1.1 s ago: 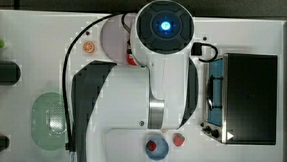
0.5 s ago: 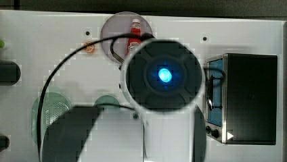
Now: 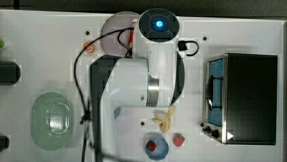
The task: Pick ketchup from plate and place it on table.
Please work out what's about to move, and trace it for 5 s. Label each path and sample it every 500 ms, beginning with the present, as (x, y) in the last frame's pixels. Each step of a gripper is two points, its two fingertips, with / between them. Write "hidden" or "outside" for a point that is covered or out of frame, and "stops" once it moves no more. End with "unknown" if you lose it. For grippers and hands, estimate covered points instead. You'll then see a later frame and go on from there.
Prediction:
red ketchup bottle: (134, 43) (134, 43) hidden hidden (128, 42) (130, 37) (131, 36) (133, 23) (141, 15) (152, 37) (152, 70)
gripper: (157, 79)/(135, 67) (151, 76)/(130, 71) (145, 61)/(125, 59) (148, 56)/(130, 55) (146, 57)/(128, 56) (143, 54)/(128, 53) (142, 52)/(129, 51) (144, 52)/(130, 51) (152, 46)/(134, 42) (166, 68)/(149, 62) (161, 94)/(147, 88)

